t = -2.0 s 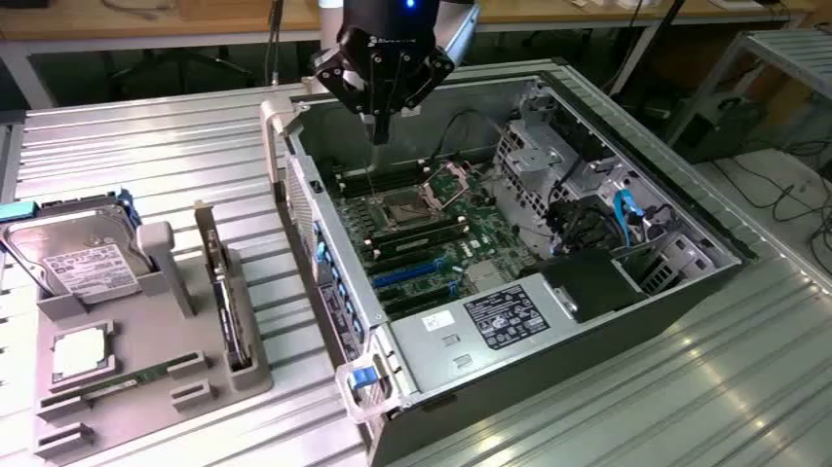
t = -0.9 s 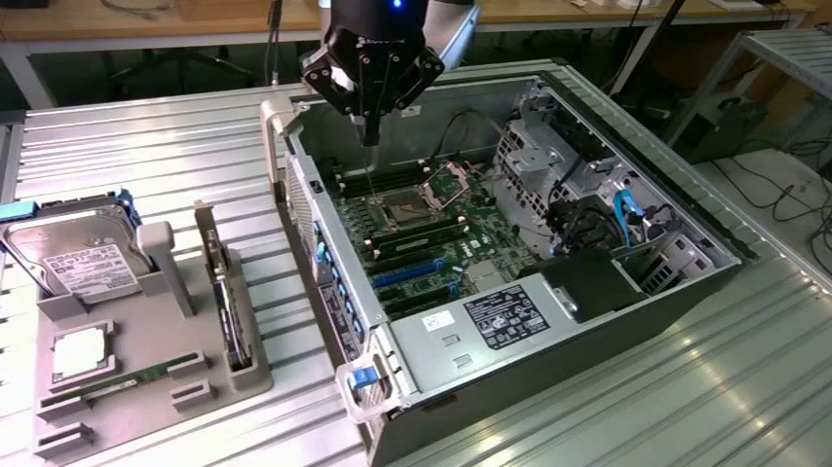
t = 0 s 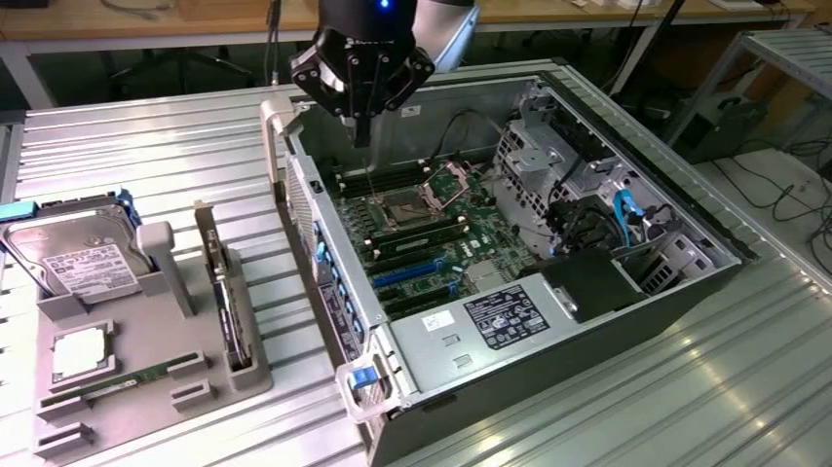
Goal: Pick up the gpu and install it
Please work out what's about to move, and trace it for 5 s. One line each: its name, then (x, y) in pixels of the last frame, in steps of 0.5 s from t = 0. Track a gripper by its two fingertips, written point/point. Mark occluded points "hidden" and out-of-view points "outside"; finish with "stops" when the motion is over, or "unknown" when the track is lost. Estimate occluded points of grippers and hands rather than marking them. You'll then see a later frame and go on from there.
gripper: (361, 141)/(360, 141) (354, 142)/(353, 142) (347, 143)/(347, 143) (343, 144)/(342, 144) (337, 145)/(337, 145) (332, 146)/(332, 146) (326, 147)/(326, 147) (315, 149)/(314, 149) (304, 152)/(303, 152) (297, 157)/(296, 157) (285, 168)/(284, 168)

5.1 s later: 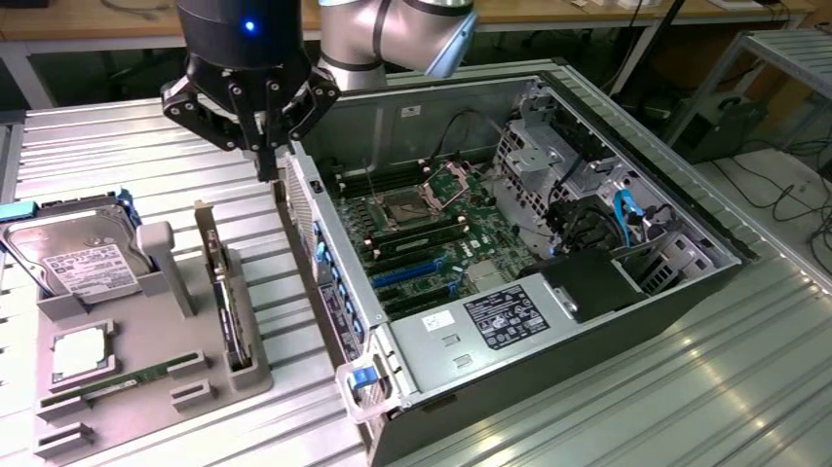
gripper: (273, 173)/(272, 173) (258, 176)/(257, 176) (244, 179)/(243, 179) (223, 184)/(222, 185) (209, 187)/(209, 188) (197, 190)/(196, 190) (191, 191)/(191, 191) (186, 191)/(185, 191) (179, 193)/(178, 194) stops

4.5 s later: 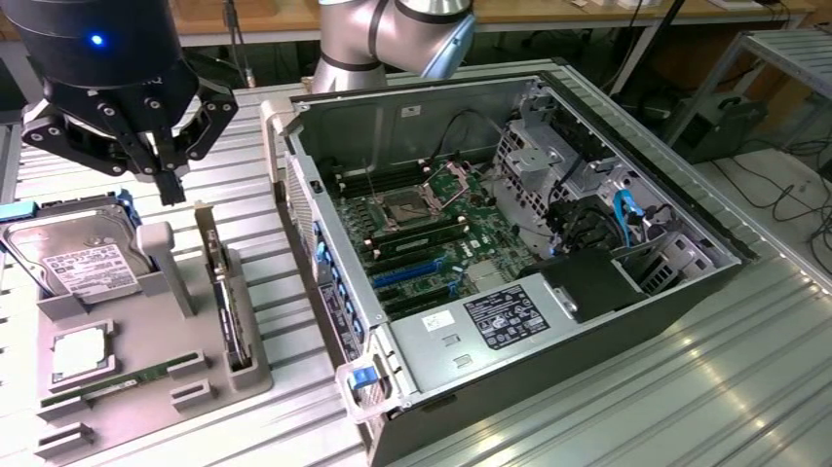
gripper: (175, 196)/(174, 196) (175, 196)/(174, 196) (175, 196)/(174, 196) (182, 195)/(166, 198) (197, 190)/(149, 201) (209, 187)/(136, 202) (216, 195)/(135, 209) (219, 210)/(139, 225) (220, 215)/(140, 231) stops

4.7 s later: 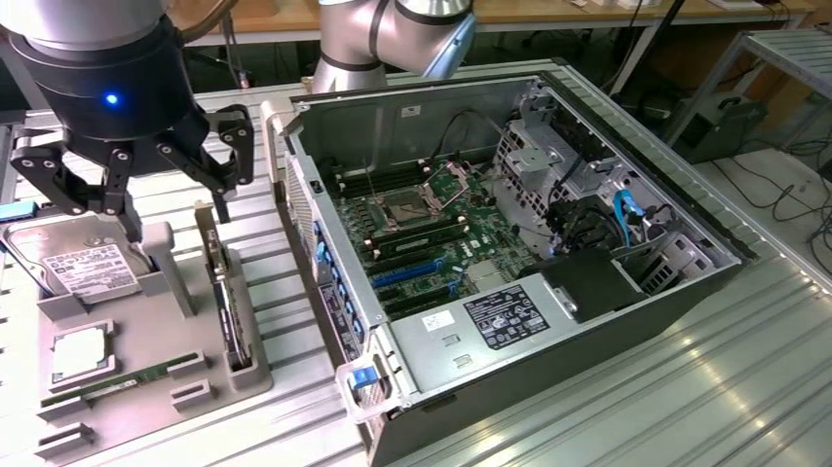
gripper: (220, 217)/(141, 233) (221, 220)/(143, 237) (223, 224)/(145, 240) (223, 227)/(147, 244) (224, 230)/(148, 247) (225, 233)/(150, 250) (226, 236)/(151, 253) (228, 243)/(153, 260) (229, 248)/(155, 265) (231, 254)/(159, 271) (232, 256)/(160, 273)

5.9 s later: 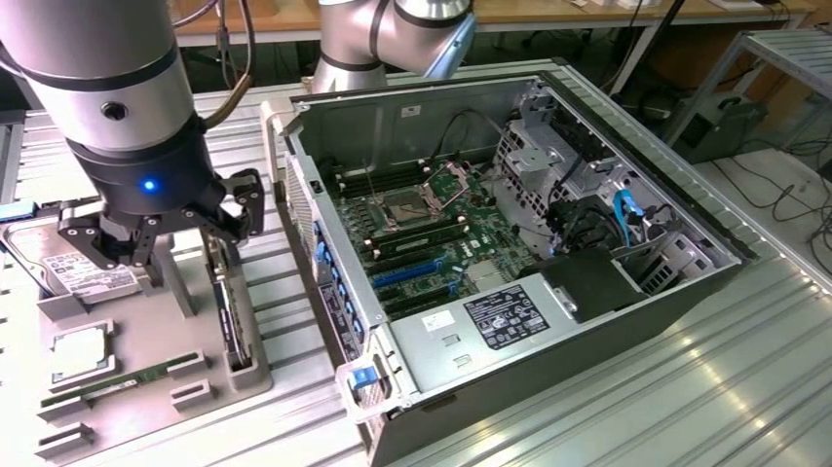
gripper: (233, 261)/(163, 279) (234, 265)/(165, 283) (235, 269)/(167, 287) (236, 273)/(169, 291) (238, 277)/(171, 295) (239, 281)/(173, 299) (240, 285)/(175, 302) (241, 289)/(177, 306) (242, 294)/(180, 312) (244, 298)/(182, 316) (245, 302)/(184, 319)

